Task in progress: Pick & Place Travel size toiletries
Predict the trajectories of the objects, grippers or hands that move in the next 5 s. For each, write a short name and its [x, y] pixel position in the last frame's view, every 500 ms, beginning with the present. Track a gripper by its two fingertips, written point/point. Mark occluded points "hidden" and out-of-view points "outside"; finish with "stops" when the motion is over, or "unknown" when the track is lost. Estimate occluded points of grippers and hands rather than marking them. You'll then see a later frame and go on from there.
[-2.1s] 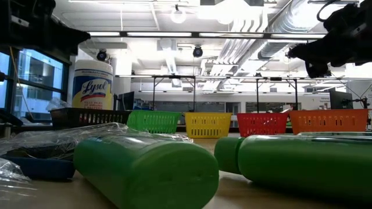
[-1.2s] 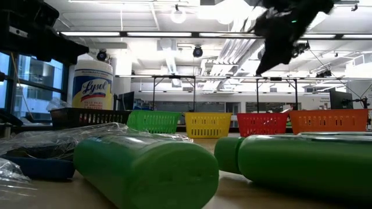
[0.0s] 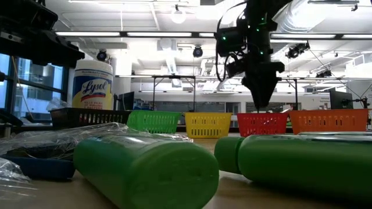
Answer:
robot's right gripper: [264, 109]/[259, 109] [268, 115]/[263, 114] [269, 115]/[264, 115] [272, 121]/[267, 119] [269, 121]/[263, 120] [272, 122]/[268, 122] [270, 121]/[270, 121] [268, 118]/[268, 118] [272, 120]/[266, 118] [270, 124]/[263, 121] [272, 130]/[266, 128]

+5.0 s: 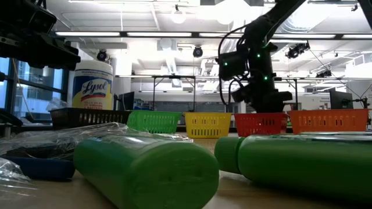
robot's right gripper: [272, 130]/[266, 128] [267, 129]/[266, 128] [260, 117]/[260, 117] [256, 117]/[256, 117] [264, 123]/[264, 123] [263, 124]/[256, 121] [253, 99]/[248, 94] [239, 84]/[242, 90] [246, 113]/[251, 114] [254, 127]/[255, 126] [259, 127]/[259, 127]

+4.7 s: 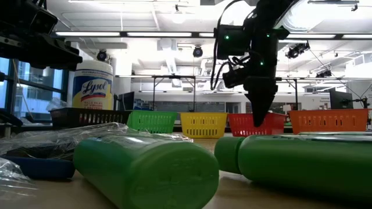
robot's left gripper: [78, 63]/[78, 63] [78, 63]/[78, 63] [78, 63]/[78, 63] [78, 63]/[78, 63] [79, 64]/[79, 64] [79, 64]/[79, 64] [79, 64]/[79, 64] [78, 66]/[78, 66] [83, 69]/[83, 69] stops
robot's right gripper: [256, 127]/[256, 127] [262, 127]/[262, 127] [264, 128]/[265, 128] [263, 117]/[262, 119] [238, 32]/[238, 39] [272, 15]/[272, 15] [290, 27]/[290, 27] [293, 39]/[293, 39] [294, 50]/[294, 50] [293, 56]/[293, 56] [296, 61]/[295, 61]

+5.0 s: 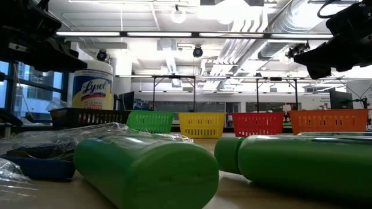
robot's right gripper: [296, 61]/[295, 61] [308, 43]/[308, 43] [308, 46]/[308, 46] [308, 46]/[308, 47] [308, 46]/[308, 47] [306, 22]/[305, 22] [300, 12]/[300, 12] outside/[370, 1] outside outside outside

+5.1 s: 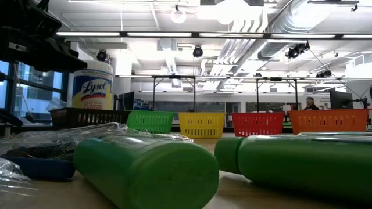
plastic-wrapped black oval hairbrush: hidden hidden hidden hidden [350, 63] [326, 109] [314, 132] [314, 133] [314, 135] [314, 136] hidden
robot's right gripper: outside outside outside outside outside outside outside/[370, 79] outside/[322, 106] outside/[323, 122] [339, 133]/[320, 123] [324, 130]/[324, 129]

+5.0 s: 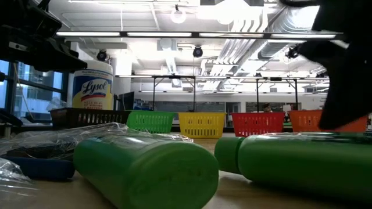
plastic-wrapped black oval hairbrush: hidden hidden hidden hidden [267, 137] hidden hidden hidden hidden [286, 4] [283, 17]
robot's right gripper: [324, 130]/[324, 129] outside/[356, 135] [342, 165]/[314, 132] [312, 158]/[300, 139] [310, 137]/[310, 137] [337, 19]/[336, 19] outside outside outside [306, 6]/[306, 6] [304, 31]/[304, 31]

